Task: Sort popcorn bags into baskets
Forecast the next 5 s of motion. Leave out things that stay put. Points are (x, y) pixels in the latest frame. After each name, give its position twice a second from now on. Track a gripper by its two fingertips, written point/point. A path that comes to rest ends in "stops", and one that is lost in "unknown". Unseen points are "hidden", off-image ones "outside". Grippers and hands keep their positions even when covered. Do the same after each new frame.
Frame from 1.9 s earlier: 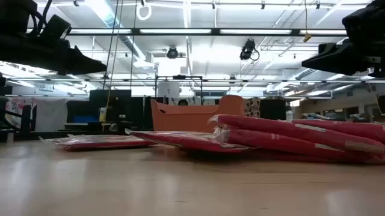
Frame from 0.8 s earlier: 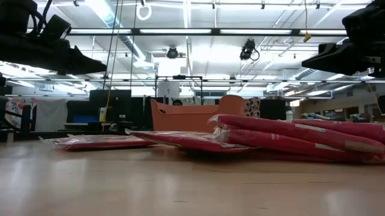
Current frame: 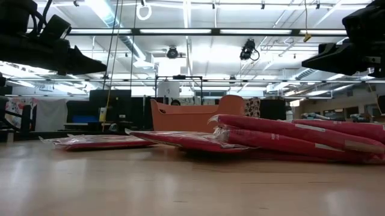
robot's left gripper: (106, 69)/(108, 69) (107, 68)/(108, 65) (108, 56)/(109, 46) (107, 44)/(106, 32) (118, 10)/outside (162, 8)/outside (185, 18)/outside (169, 92)/(149, 97) (171, 124)/(154, 141) (166, 133)/(149, 151) (177, 131)/(170, 141)
robot's right gripper: (304, 66)/(301, 65) (304, 66)/(301, 65) (304, 66)/(301, 65) (301, 66)/(299, 65) (297, 28)/(297, 32) (296, 33)/(295, 39) (299, 18)/(297, 24) (291, 29)/(290, 35) stops

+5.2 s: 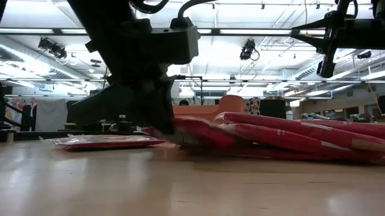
red popcorn bag: (188, 132) (190, 72) (192, 83) (196, 93) hidden hidden hidden hidden hidden hidden hidden
red popcorn bag: (348, 130) (356, 131) stops
robot's left gripper: (173, 129)/(172, 130) (171, 68)/(171, 68) (182, 76)/(182, 76) (186, 103)/(186, 104) (191, 95)/(193, 96) (204, 76)/(206, 71) (162, 79)/(163, 73) (112, 108)/(112, 106) (132, 113)/(136, 114) (132, 130)/(134, 136) (120, 142)/(120, 153)
robot's right gripper: (290, 31)/(289, 37) (289, 33)/(288, 39) (289, 35)/(288, 41) (289, 34)/(288, 39) (290, 32)/(289, 37) (289, 29)/(288, 36) (300, 44)/(299, 51) (296, 59)/(295, 65) (291, 61)/(291, 67) (289, 60)/(289, 66) (291, 57)/(291, 64)

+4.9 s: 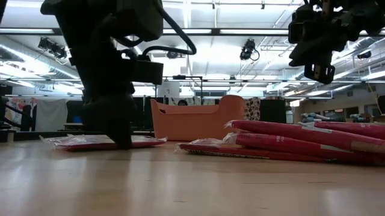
red popcorn bag: (106, 143) (105, 142) (111, 132) (120, 121) (134, 112) (160, 91) (184, 73) (188, 89) (191, 106) hidden hidden
robot's left gripper: (123, 144)/(123, 153) (115, 147)/(115, 152) (123, 126)/(123, 126) (130, 97)/(130, 97) (149, 91)/(149, 91) (172, 62)/(172, 62) (196, 43)/(196, 43) (202, 62)/(202, 62) (200, 95)/(200, 95) (198, 94)/(198, 96) (143, 102)/(143, 100)
robot's right gripper: (290, 58)/(290, 64) (289, 51)/(288, 58) (288, 48)/(288, 55) (282, 45)/(281, 52) (248, 60)/(245, 69) (225, 37)/(221, 50) (232, 2)/(232, 12) (261, 17)/(263, 27) (267, 23)/(271, 33) (264, 24)/(269, 34) (264, 24)/(267, 32)

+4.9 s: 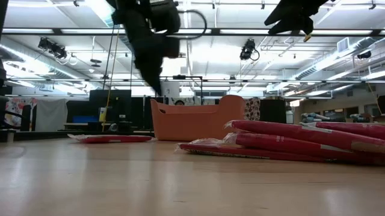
red popcorn bag: (112, 139) (112, 139) (112, 139) (112, 139) (111, 138) (118, 129) (144, 102) (184, 71) (192, 101) hidden hidden
robot's left gripper: (160, 96)/(160, 95) (92, 129)/(90, 129) (113, 126)/(116, 130) (128, 130)/(134, 135) (120, 137)/(122, 143) (120, 140)/(120, 140) (150, 97)/(150, 97) (192, 56)/(192, 56) (198, 99)/(198, 99) (201, 97)/(200, 100) (208, 54)/(209, 51)
robot's right gripper: (264, 25)/(268, 34) (262, 21)/(265, 30) (261, 20)/(265, 29) (261, 18)/(264, 28) (260, 17)/(264, 28) (259, 12)/(262, 24) (259, 12)/(261, 23) (259, 11)/(261, 22) (259, 11)/(262, 23) (262, 13)/(265, 26) (310, 57)/(307, 73)

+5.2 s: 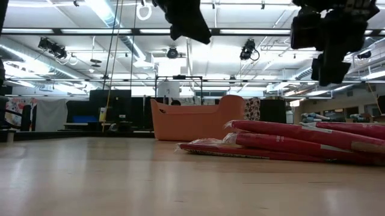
red popcorn bag: (356, 131) (356, 131) (356, 131) (356, 131) (356, 131) (356, 131) (360, 134) (365, 123) (355, 85) (336, 35) (322, 1)
robot's left gripper: (208, 42)/(210, 38) (193, 42)/(194, 37) (177, 35)/(179, 30) (176, 31)/(176, 26) (171, 40)/(171, 37) (163, 45)/(162, 43) (165, 44)/(164, 42) (160, 40)/(156, 37) (175, 18)/(163, 8) outside outside
robot's right gripper: (329, 68)/(324, 85) (359, 70)/(344, 83) outside outside outside outside outside outside outside outside outside

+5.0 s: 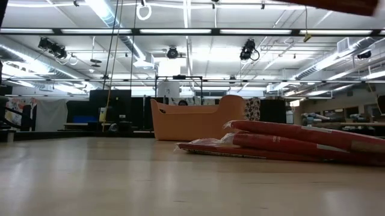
red popcorn bag: (322, 1) (292, 0) (235, 11) (210, 51) (196, 91) hidden hidden hidden hidden hidden hidden
robot's left gripper: outside outside (215, 5)/(214, 2) (199, 48)/(199, 46) (195, 101)/(196, 100) (186, 89)/(193, 85) (211, 54)/(210, 51) (199, 33)/(196, 28) outside outside outside
robot's right gripper: outside outside outside outside outside outside outside outside/(295, 1) (340, 54)/(330, 61) (312, 125)/(311, 112) (313, 159)/(314, 141)

